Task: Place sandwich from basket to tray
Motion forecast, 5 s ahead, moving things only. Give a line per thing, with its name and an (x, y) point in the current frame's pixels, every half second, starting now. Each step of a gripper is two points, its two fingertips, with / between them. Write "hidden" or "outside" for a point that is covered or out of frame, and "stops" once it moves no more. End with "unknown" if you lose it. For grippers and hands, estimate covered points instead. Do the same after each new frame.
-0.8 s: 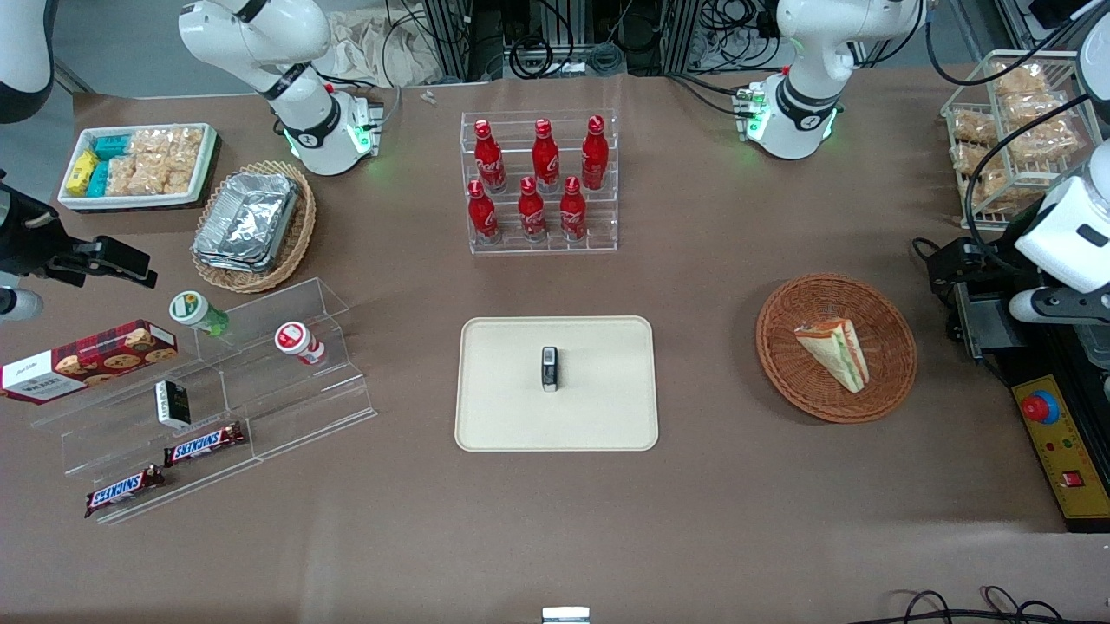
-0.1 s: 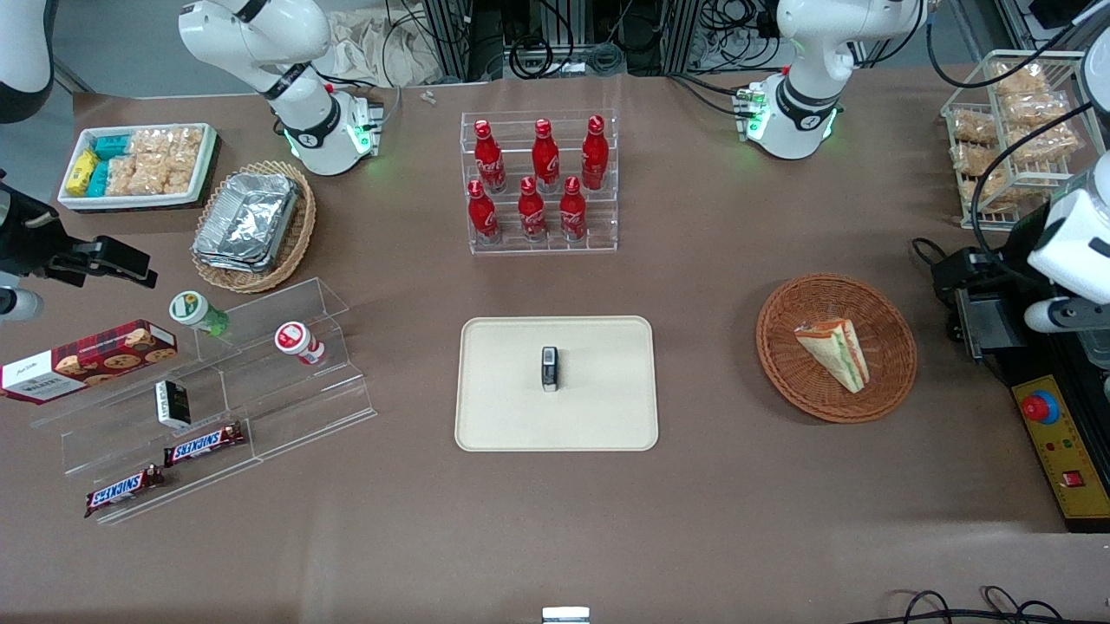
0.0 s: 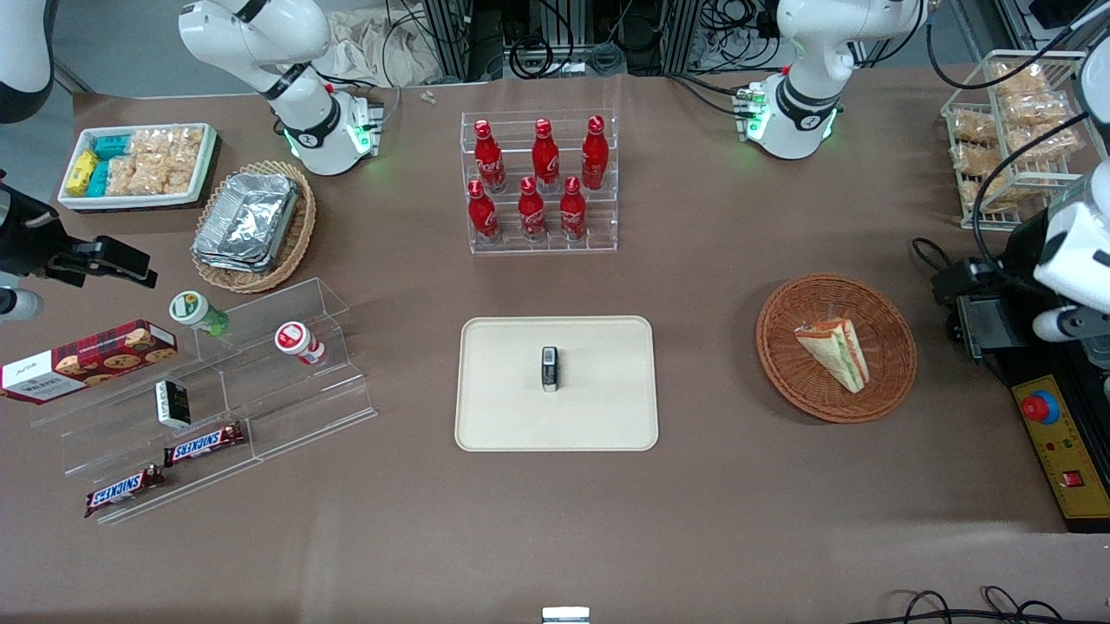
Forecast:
wrapped triangular sandwich: (836, 352) (836, 352) (836, 352) (836, 352) (836, 352) (836, 352) (836, 352) (856, 343) (793, 350) (707, 364) (647, 377)
gripper: (937, 303)/(1006, 289) (902, 348)/(944, 312) (858, 346)/(888, 307) (849, 344)/(877, 305) (838, 352)/(864, 315) (825, 354)/(851, 319) (829, 346)/(840, 330) (850, 333)/(856, 326) (828, 318)/(837, 311) (692, 341)/(703, 337) (629, 361)/(638, 359)

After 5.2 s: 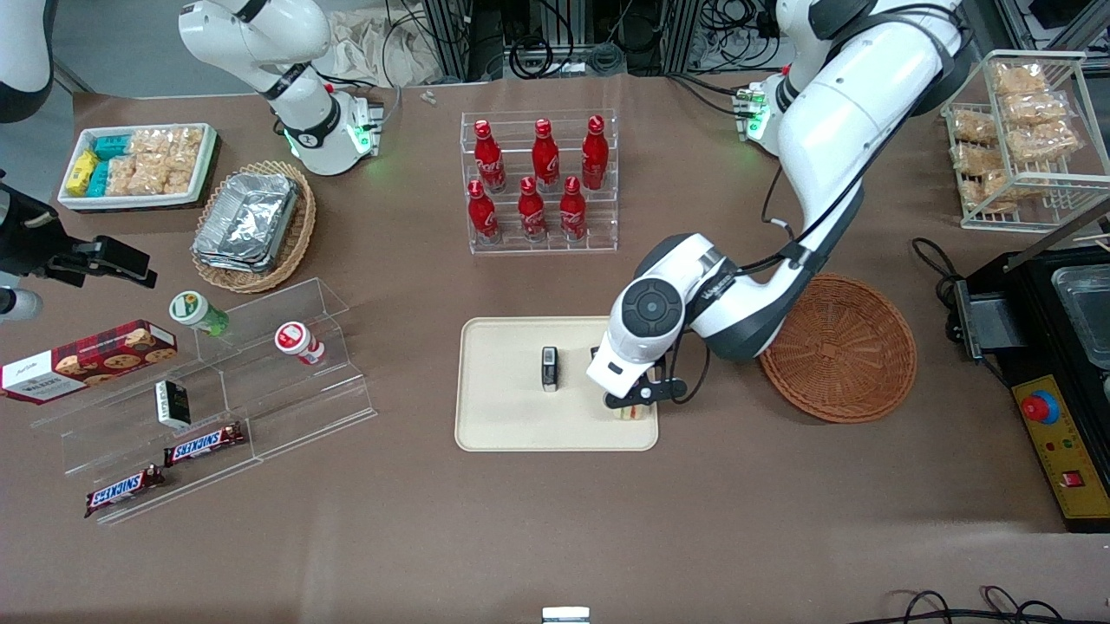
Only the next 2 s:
gripper: (622, 361)/(632, 360) (617, 362)/(631, 359) (601, 368)/(646, 358) (623, 374)/(673, 359) (718, 358)/(776, 336)

